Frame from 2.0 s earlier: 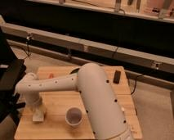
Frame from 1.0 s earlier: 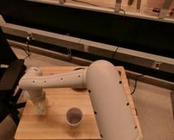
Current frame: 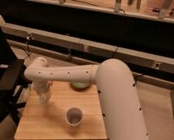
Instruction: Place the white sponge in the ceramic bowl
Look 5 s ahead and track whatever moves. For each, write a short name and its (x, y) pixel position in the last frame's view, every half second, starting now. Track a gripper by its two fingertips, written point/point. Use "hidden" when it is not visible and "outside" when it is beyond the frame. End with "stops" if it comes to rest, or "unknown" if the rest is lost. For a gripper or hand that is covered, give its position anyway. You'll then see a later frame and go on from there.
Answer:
white sponge: (44, 100) (45, 96) (47, 93) (49, 90) (51, 86) (54, 83) (57, 81) (61, 78) (66, 76) (68, 75) (70, 74)
robot's right gripper: (46, 97)/(44, 97) (47, 94)/(45, 93) (48, 91)/(47, 90) (50, 87)/(49, 87) (52, 84)/(51, 84) (55, 81)/(54, 81) (59, 78)/(58, 78) (62, 76)/(61, 76) (65, 74)/(64, 74) (69, 73)/(67, 72) (71, 71)/(70, 71)

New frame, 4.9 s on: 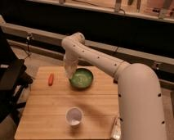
white sponge: (70, 74) (72, 73) (74, 72) (74, 72) (74, 72) (74, 71) (75, 71) (75, 71) stops
robot's right gripper: (71, 72)/(69, 71) (73, 71)/(71, 70) (74, 70)/(73, 69) (75, 70)/(74, 70) (75, 70)/(74, 70) (76, 70)/(75, 69) (77, 70)/(76, 69) (77, 70)/(76, 69) (79, 71)/(75, 68) stops

